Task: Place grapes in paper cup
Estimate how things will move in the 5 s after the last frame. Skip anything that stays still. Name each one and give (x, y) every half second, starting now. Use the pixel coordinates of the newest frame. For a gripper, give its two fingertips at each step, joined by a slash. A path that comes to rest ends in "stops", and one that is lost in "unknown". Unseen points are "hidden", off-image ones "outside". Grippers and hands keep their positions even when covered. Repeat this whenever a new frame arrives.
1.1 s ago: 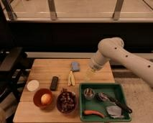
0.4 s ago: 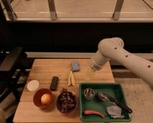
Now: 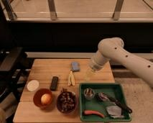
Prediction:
robot's right gripper: (87, 80)/(90, 66) (87, 80)/(90, 66) (87, 80)/(90, 66) (79, 82)/(80, 66) (72, 94)/(71, 77) (71, 98)/(68, 82) (70, 101)/(67, 85) (68, 103)/(65, 88) (66, 102)/(64, 89) (64, 97)/(64, 93) (66, 93)/(65, 92)

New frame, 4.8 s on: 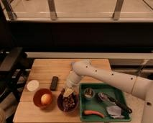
bunch of red grapes: (68, 100) (69, 99) (68, 87) (62, 78) (49, 72) (39, 68) (38, 69) (36, 70) (30, 71) (26, 74) (25, 78)
robot's right gripper: (65, 93)/(65, 92) (66, 91)/(66, 90) (68, 82)/(68, 81) (62, 71)/(62, 70) (48, 65)/(48, 64) (36, 61)/(36, 60) (36, 61)/(36, 60) (33, 63)/(33, 62) (29, 65)/(28, 64) (23, 67)/(23, 66) (22, 71)/(22, 70)

